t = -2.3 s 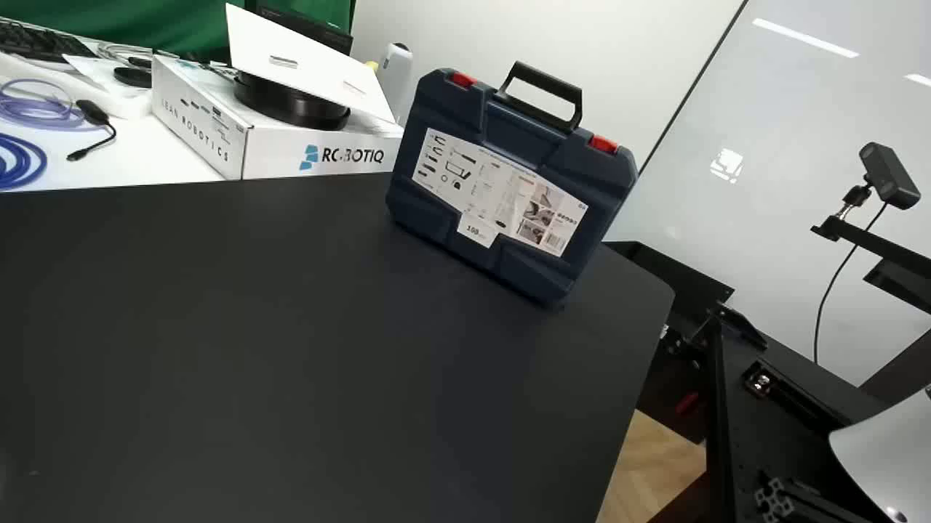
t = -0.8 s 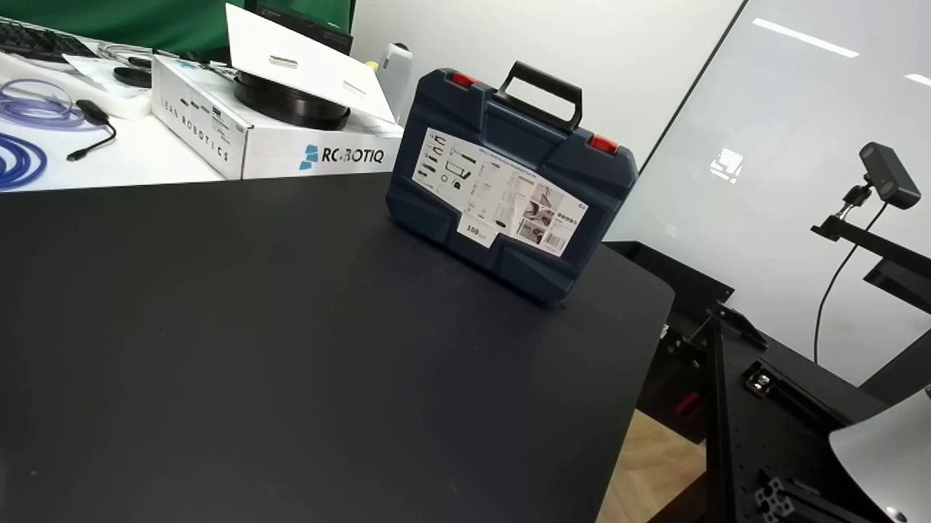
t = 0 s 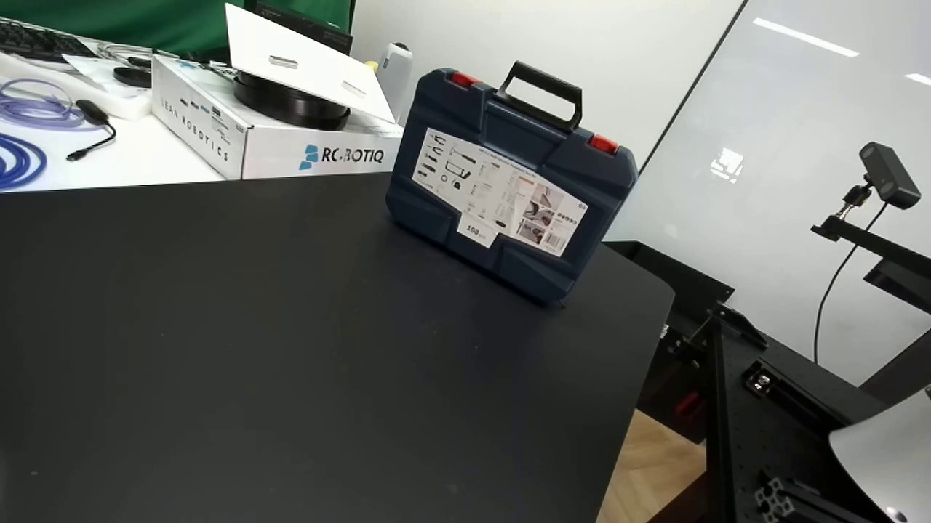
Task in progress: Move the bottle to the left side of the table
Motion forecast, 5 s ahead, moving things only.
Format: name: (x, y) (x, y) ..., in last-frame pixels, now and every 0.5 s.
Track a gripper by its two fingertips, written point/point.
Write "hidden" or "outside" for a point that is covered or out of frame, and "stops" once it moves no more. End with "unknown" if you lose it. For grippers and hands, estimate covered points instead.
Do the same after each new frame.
gripper: outside (740, 21)/outside (707, 51)/(678, 32) (704, 50)/(674, 31) (700, 48)/(670, 29) (660, 59)/(626, 40) (635, 108)/(597, 98) (617, 135)/(581, 122) (604, 153)/(570, 139) (604, 160)/(569, 146) (601, 165)/(567, 151)

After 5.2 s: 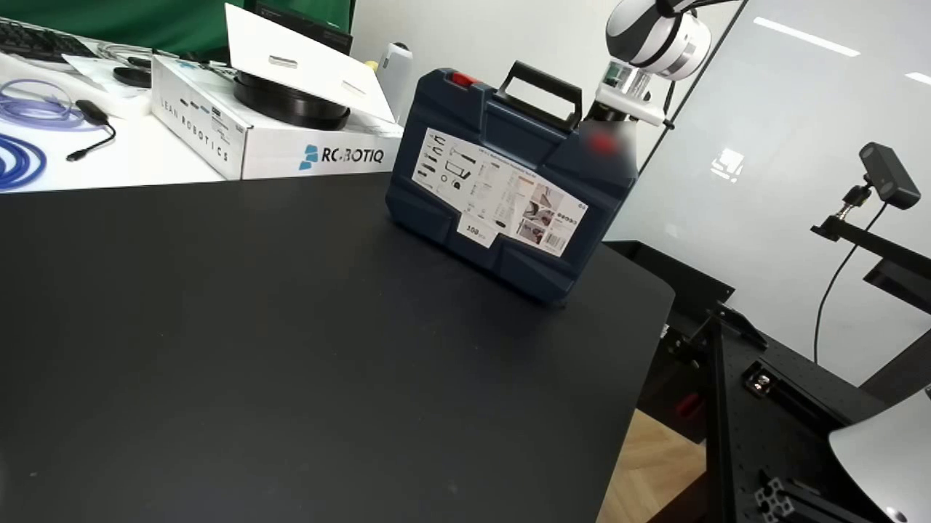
gripper: (595, 175)/(561, 162) (588, 202)/(554, 188) (592, 210)/(558, 196) (594, 216)/(559, 203) (584, 222)/(558, 211) (581, 217)/(555, 208) (577, 181)/(552, 170) (584, 130)/(558, 116) (597, 86)/(572, 68) (600, 56)/(578, 29) (601, 35)/outside

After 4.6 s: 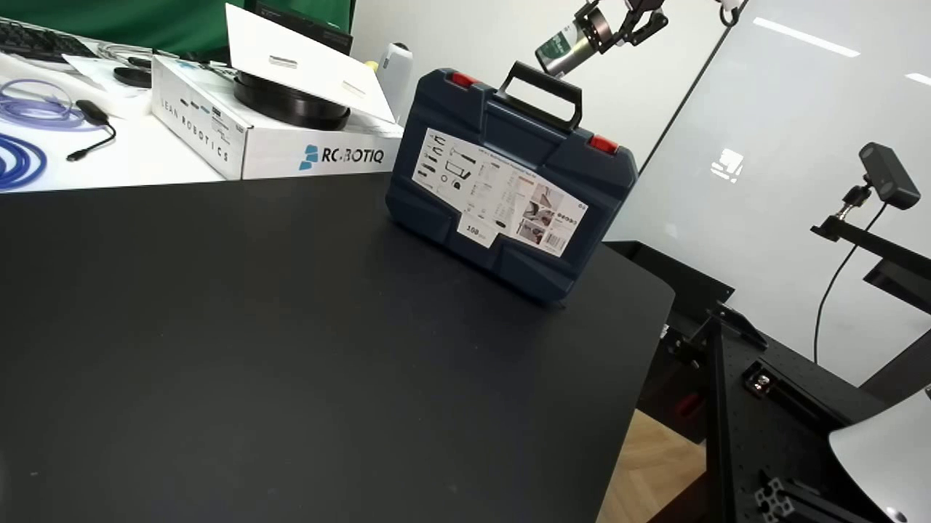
dark bottle with green and white label: (573, 44) (575, 51) (577, 59) (574, 121) (574, 176) (569, 195) (553, 200) (546, 225) (542, 256) (535, 269) (529, 278)
gripper: (598, 50)/(578, 21) (603, 35)/outside (604, 62)/(592, 24) (597, 123)/(585, 93) (600, 183)/(586, 170) (600, 184)/(586, 172) (581, 181)/(568, 178) (563, 209)/(553, 218) (560, 230)/(552, 245) (553, 240)/(545, 255) (553, 241)/(545, 257)

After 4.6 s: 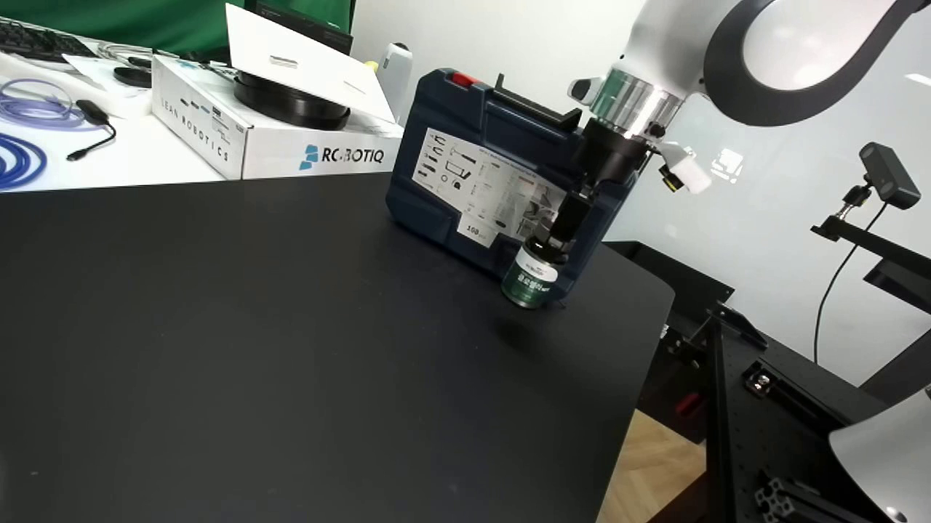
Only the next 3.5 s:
dark bottle with green and white label: (534, 272) (528, 280) (523, 289) (518, 296) stops
gripper: (553, 241)/(545, 257) (553, 241)/(545, 257) (546, 247)/(540, 265) (534, 265)/(528, 286) (529, 276)/(524, 299) (526, 271)/(522, 297) (528, 267)/(524, 303) (544, 217)/(540, 248)

